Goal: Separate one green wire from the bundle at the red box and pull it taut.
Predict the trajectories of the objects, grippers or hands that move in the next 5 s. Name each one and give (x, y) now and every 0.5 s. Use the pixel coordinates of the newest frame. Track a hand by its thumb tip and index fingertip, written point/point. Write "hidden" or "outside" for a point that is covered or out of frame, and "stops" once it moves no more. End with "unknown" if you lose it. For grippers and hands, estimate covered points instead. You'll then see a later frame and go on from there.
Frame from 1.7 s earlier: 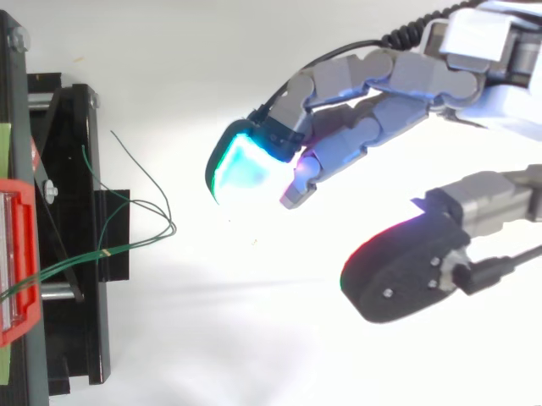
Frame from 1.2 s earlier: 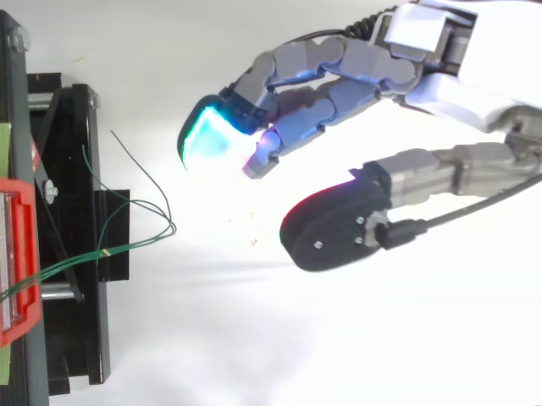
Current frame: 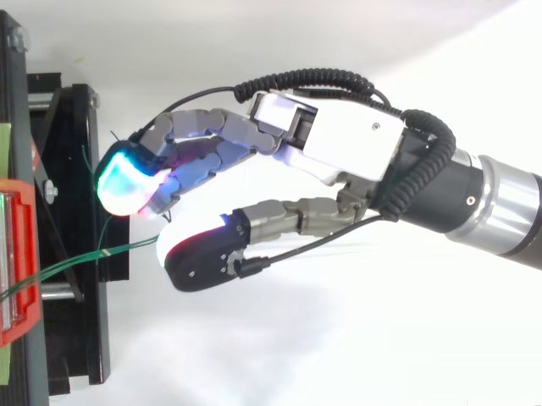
green wire bundle: (108, 233) (109, 237) (117, 247) (125, 256) (123, 256) (121, 256) (132, 271) (136, 284) (134, 283) (137, 281) (143, 281)
robot hand: (161, 258)/(113, 212) (138, 287)/(104, 245) (124, 318)/(104, 279) (111, 338)/(99, 300) (109, 333)/(98, 294) (107, 327)/(97, 288) (103, 331)/(95, 305) (110, 349)/(99, 321) (122, 343)/(118, 319) (122, 345)/(123, 322) (116, 337)/(122, 321)

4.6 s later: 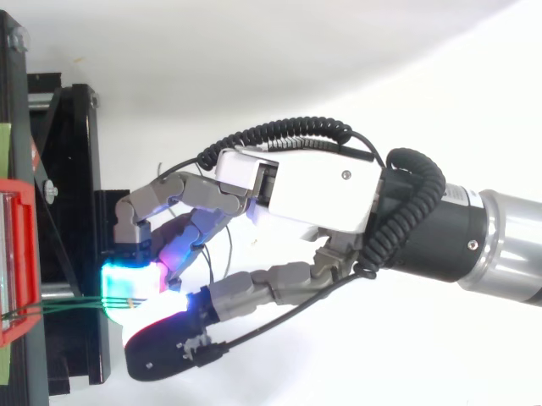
green wire bundle: (138, 281) (144, 282) (143, 281) (143, 281) (142, 280) (140, 276) (139, 277) (140, 279) (141, 281) (139, 292) (145, 299)
robot hand: (122, 346)/(124, 323) (114, 335)/(122, 321) (120, 342)/(123, 320) (125, 349)/(123, 319) (130, 356)/(124, 319) (119, 339)/(121, 314) (117, 335)/(120, 312) (118, 336)/(120, 312) (113, 329)/(121, 313) (124, 345)/(123, 317) (126, 351)/(126, 318)

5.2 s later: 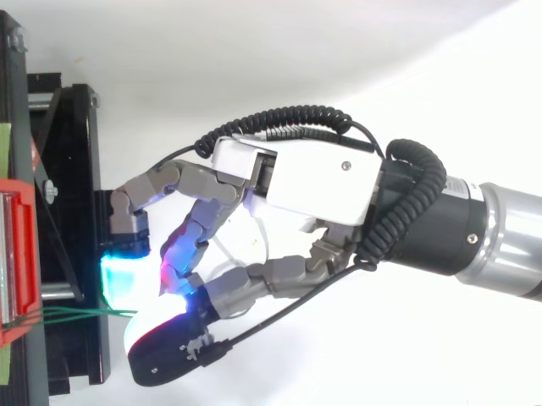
robot hand: (125, 350)/(127, 317) (113, 340)/(131, 321) (112, 347)/(127, 322) (109, 344)/(125, 322) (103, 341)/(117, 323) (102, 339)/(113, 323) (105, 336)/(116, 324) (107, 335)/(116, 324) (106, 332)/(114, 323) (106, 327)/(114, 321) (108, 334)/(115, 321)

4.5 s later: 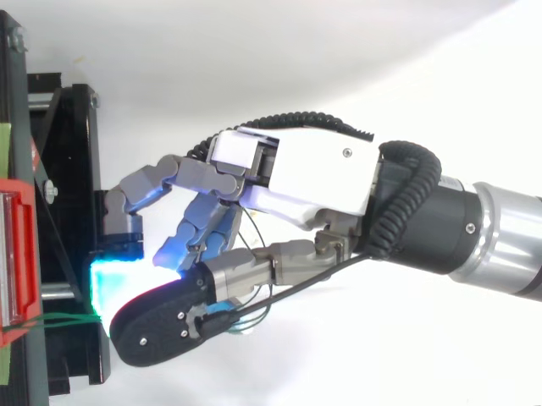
green wire bundle: (155, 304) (154, 294) (154, 284) (153, 277) (151, 272) (150, 267) (149, 263) (149, 260) (148, 256) (147, 246) (144, 250)
robot hand: (106, 327)/(114, 321) (108, 334)/(115, 321) (110, 341)/(116, 321) (109, 344)/(114, 320) (106, 345)/(110, 318) (103, 347)/(105, 316) (103, 347)/(105, 312) (104, 346)/(107, 308) (102, 341)/(107, 303) (89, 315)/(102, 293) (107, 334)/(106, 292)

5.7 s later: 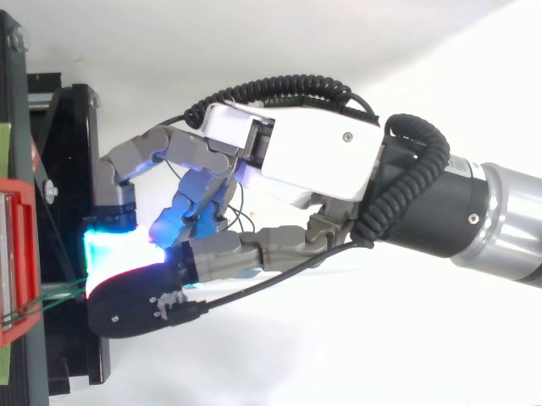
green wire bundle: (145, 249) (145, 250) (146, 253) (147, 254) (147, 253) (147, 252) (142, 247) (137, 237) (137, 239) (139, 243) (140, 247)
robot hand: (86, 304)/(108, 292) (88, 311)/(109, 291) (103, 329)/(110, 292) (97, 322)/(110, 291) (87, 307)/(110, 290) (86, 304)/(111, 291) (90, 297)/(112, 285) (101, 278)/(118, 267) (115, 274)/(130, 266) (129, 275)/(143, 270) (144, 275)/(157, 274)

